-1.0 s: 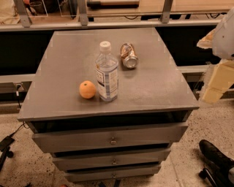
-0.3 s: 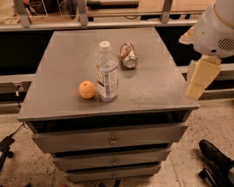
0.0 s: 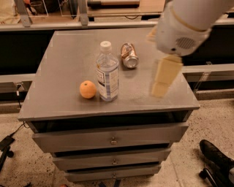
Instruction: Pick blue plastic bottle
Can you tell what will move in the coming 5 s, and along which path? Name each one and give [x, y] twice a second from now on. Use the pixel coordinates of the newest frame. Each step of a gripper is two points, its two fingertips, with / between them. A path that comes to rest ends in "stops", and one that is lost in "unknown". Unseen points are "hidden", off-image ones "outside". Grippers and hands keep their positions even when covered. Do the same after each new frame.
clear plastic bottle with blue label: [107, 73] [107, 73] [107, 73] [107, 73] [107, 73] [107, 73] [107, 73] [107, 73] [107, 73] [106, 74] [116, 60]
robot gripper: [155, 99]/[147, 38] [145, 98]/[136, 37] [143, 97]/[134, 36] [136, 85]/[131, 33] [130, 78]/[125, 33] [123, 78]/[115, 34] [110, 84]/[97, 38] [108, 82]/[96, 41] [100, 75]/[93, 50] [97, 71]/[92, 54] [107, 55]/[101, 39]

